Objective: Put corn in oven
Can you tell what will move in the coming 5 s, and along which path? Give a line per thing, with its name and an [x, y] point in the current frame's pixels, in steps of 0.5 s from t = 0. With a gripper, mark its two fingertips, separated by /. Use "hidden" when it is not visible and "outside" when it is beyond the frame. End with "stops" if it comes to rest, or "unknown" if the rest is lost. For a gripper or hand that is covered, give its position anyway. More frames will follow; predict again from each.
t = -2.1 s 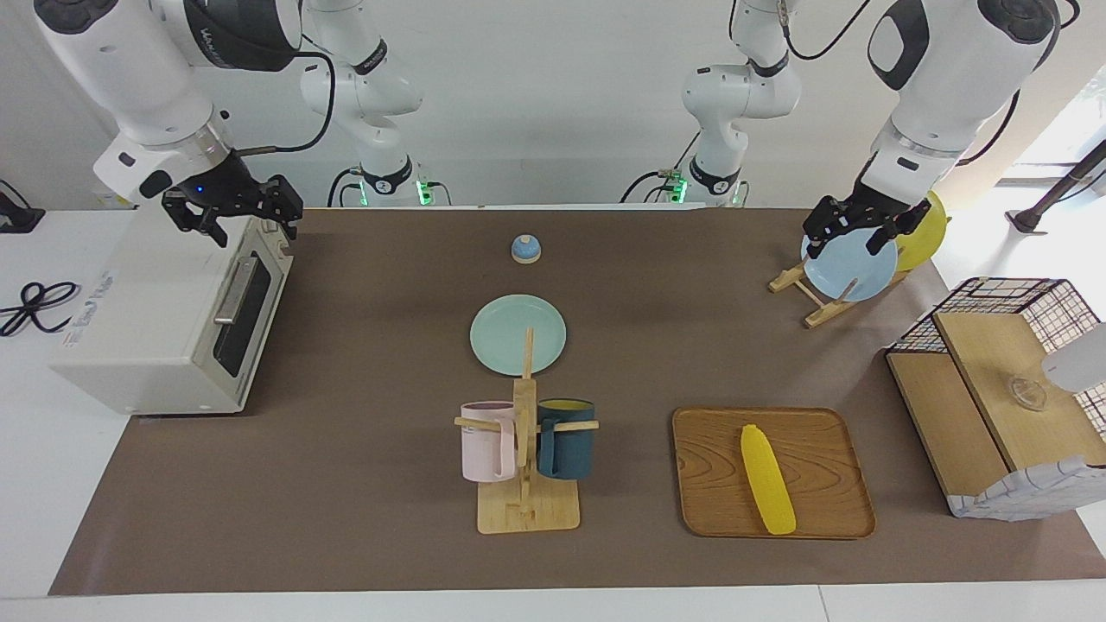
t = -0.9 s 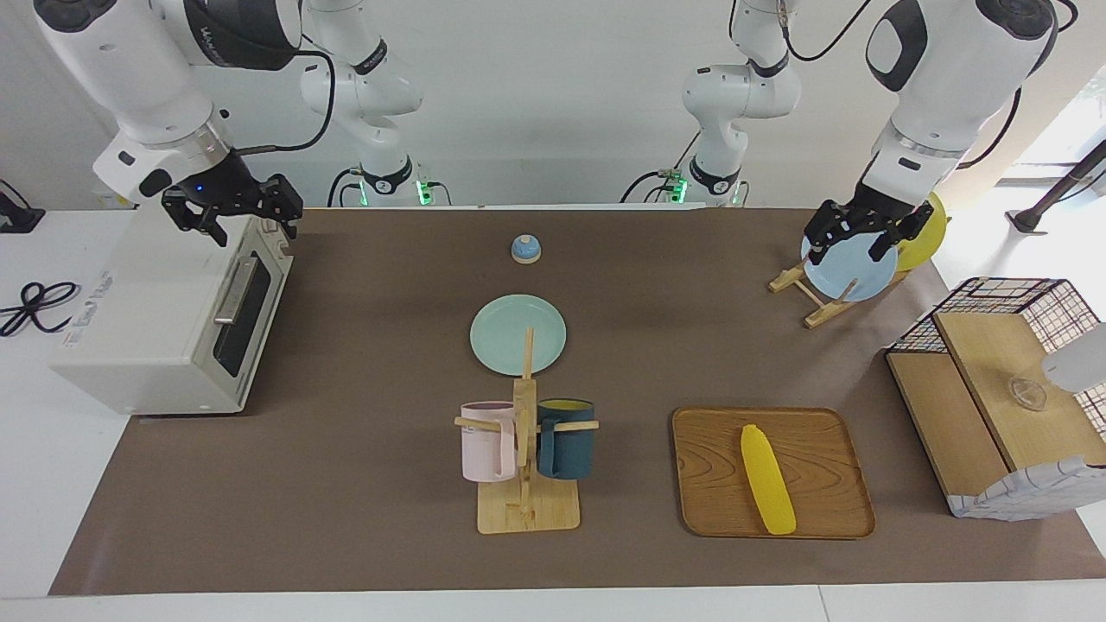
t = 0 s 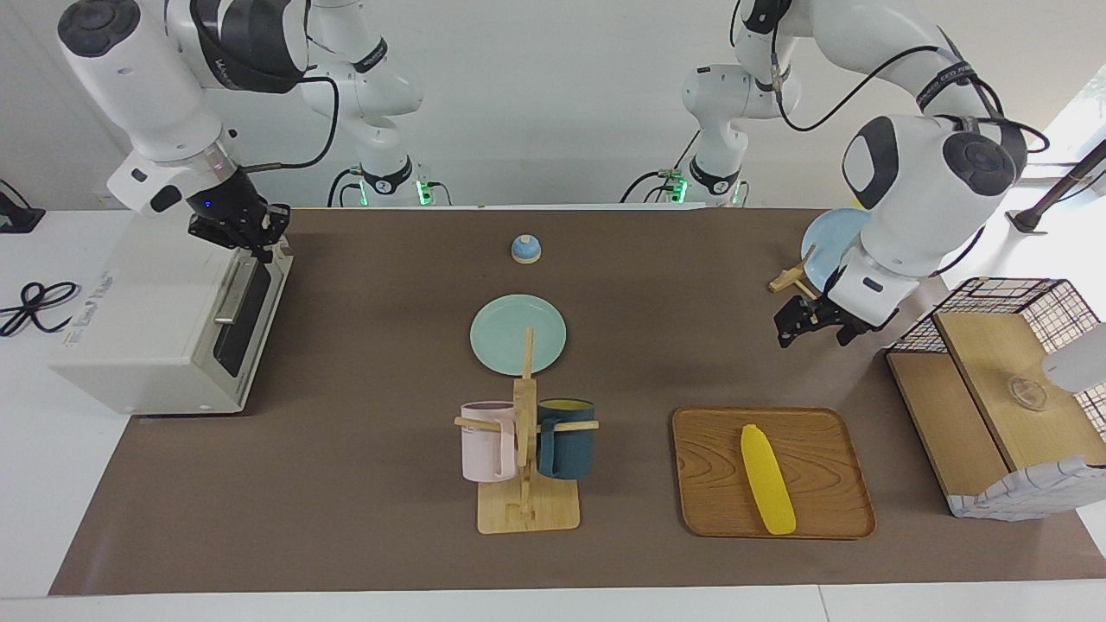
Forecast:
yellow corn cob: [767, 479] [767, 479] [767, 479] [767, 479] [767, 479] [767, 471] [754, 418] [652, 326] [581, 322] [531, 324] [520, 332]
oven door with glass window: [245, 314] [245, 314] [245, 314] [245, 314] [245, 314] [248, 315] [264, 319] [284, 331] [292, 336] [298, 339] [301, 340]
robot's left gripper: [779, 370]/[834, 367] [761, 436]/[813, 434] [760, 465]/[812, 462] [744, 478]/[794, 476] [747, 486]/[789, 484] [749, 481]/[779, 480] [737, 427]/[768, 422] [628, 330]/[657, 326] [540, 309]/[567, 308] [508, 334]/[535, 335] [504, 338]/[531, 341]
robot's right gripper: [269, 267]/[269, 267] [272, 293]/[272, 293] [248, 289]/[248, 289] [233, 286]/[233, 286] [233, 286]/[233, 286] [244, 287]/[244, 287] [294, 301]/[295, 301] [331, 325]/[332, 325] [347, 339]/[347, 339] [353, 344]/[353, 344] [369, 343]/[376, 343]

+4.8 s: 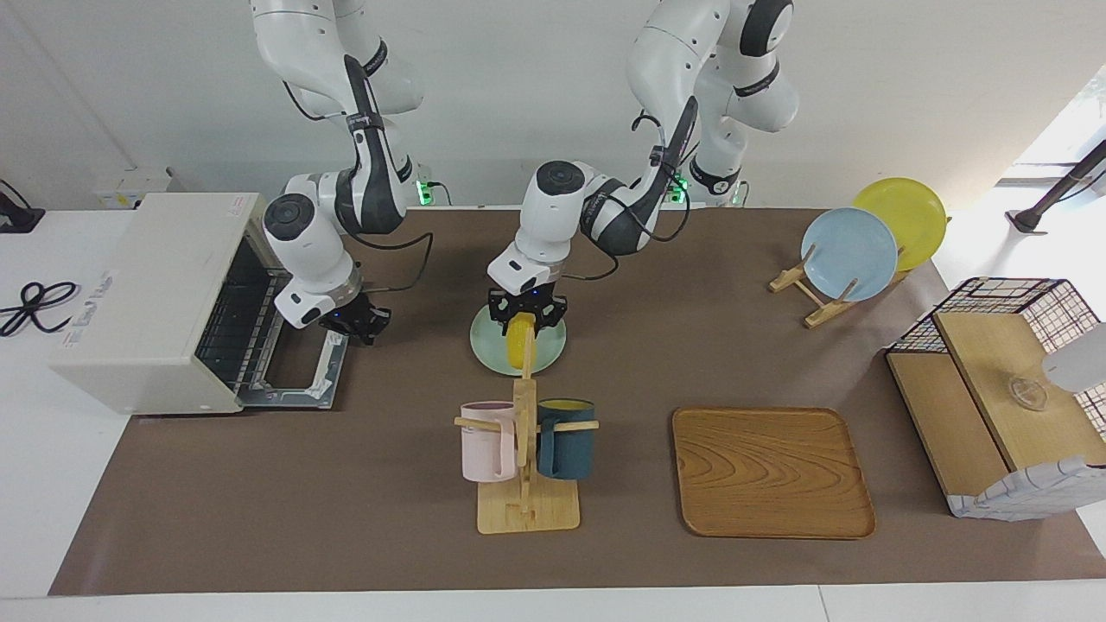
yellow corn cob: [520, 332] [518, 333] [518, 333] [518, 333] [518, 333] [518, 333] [518, 333] [517, 332] [396, 324] [334, 320] [257, 321]
light green plate: [518, 333] [518, 333] [518, 333] [518, 333] [518, 333] [518, 333] [518, 333] [516, 333] [401, 327] [342, 320] [266, 321]
robot's left gripper: [504, 338]/[531, 340] [499, 335]/[541, 340] [537, 328]/[585, 332] [640, 294]/[692, 297] [773, 268]/[829, 270] [821, 247]/[877, 246] [811, 245]/[868, 246] [796, 249]/[855, 250] [799, 250]/[858, 250] [799, 253]/[857, 254] [798, 242]/[857, 243]
robot's right gripper: [368, 342]/[369, 342] [353, 337]/[385, 337] [350, 333]/[398, 330] [408, 321]/[457, 318] [526, 306]/[574, 308] [545, 336]/[587, 338] [553, 340]/[572, 340] [553, 328]/[554, 328] [448, 321]/[449, 321] [344, 314]/[345, 315] [308, 312]/[309, 312]

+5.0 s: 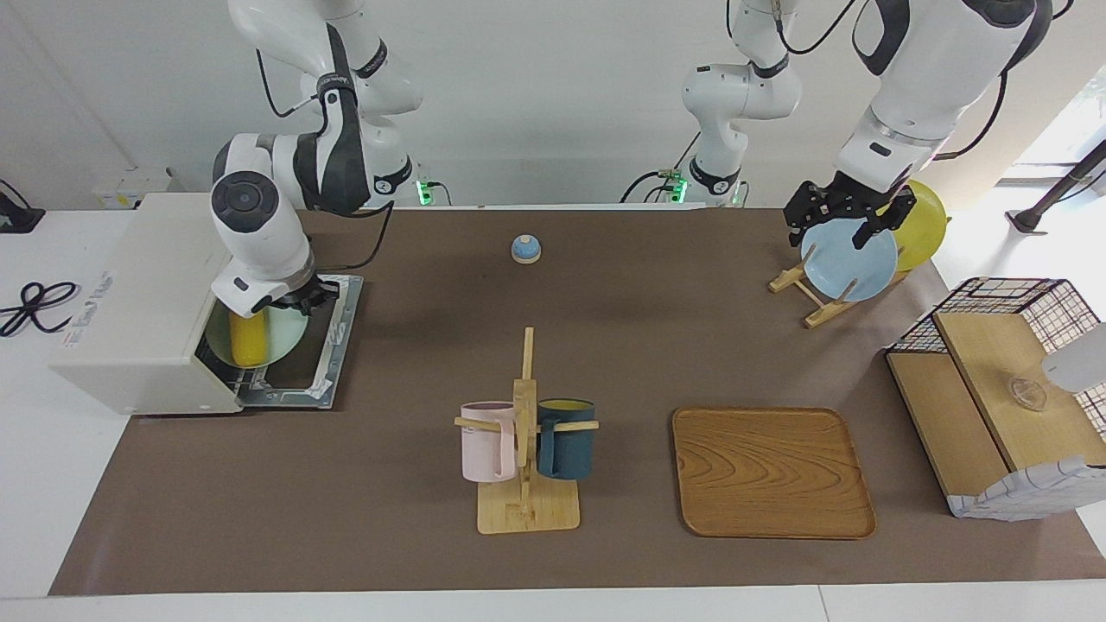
yellow corn cob: [249, 321] [236, 318] [234, 316] [244, 314] [246, 314] [247, 313] [247, 313] [247, 313] [247, 313] [228, 309] [217, 312]
light green plate: [257, 321] [246, 319] [243, 318] [246, 318] [247, 318] [245, 318] [245, 318] [245, 318] [244, 318] [230, 315] [218, 317]
oven door with glass window: [301, 340] [301, 340] [301, 340] [301, 340] [301, 340] [301, 340] [301, 340] [301, 340] [299, 340] [280, 327] [259, 319]
robot's right gripper: [306, 312]/[307, 312] [291, 311]/[292, 311] [291, 310]/[293, 310] [282, 310]/[300, 308] [303, 312]/[315, 311] [370, 340]/[370, 340] [362, 348]/[363, 348] [355, 349]/[356, 349] [351, 349]/[351, 349] [321, 320]/[321, 320] [257, 295]/[257, 295]

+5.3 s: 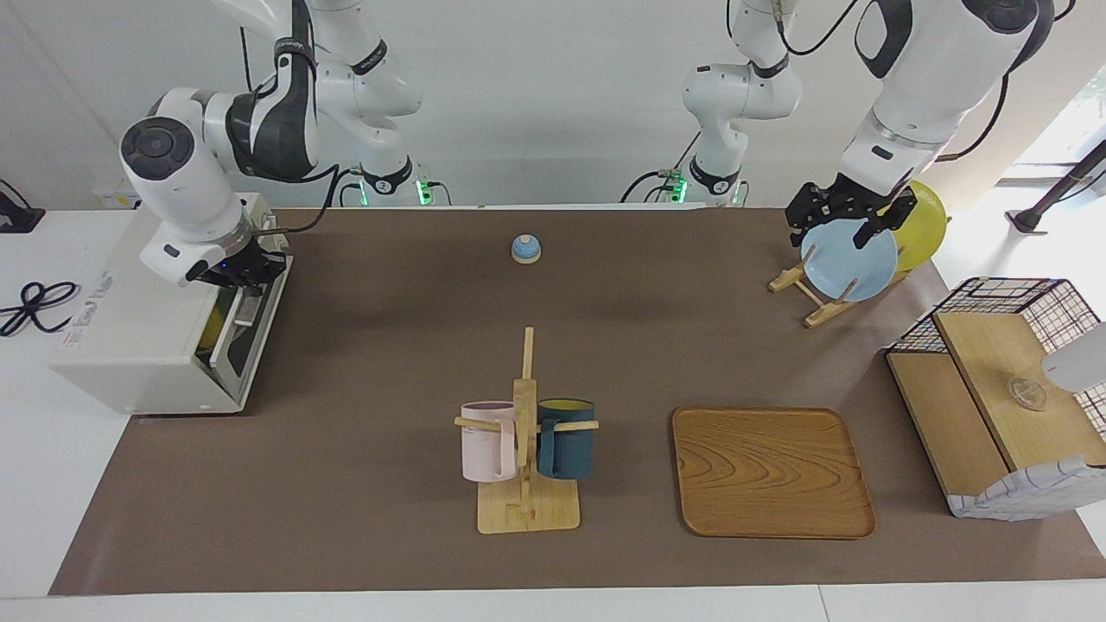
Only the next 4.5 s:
robot's right gripper: [255, 291]/[256, 290] [241, 277]/[241, 277] [207, 243]/[247, 237] [209, 236]/[272, 223] [213, 233]/[276, 222] stops

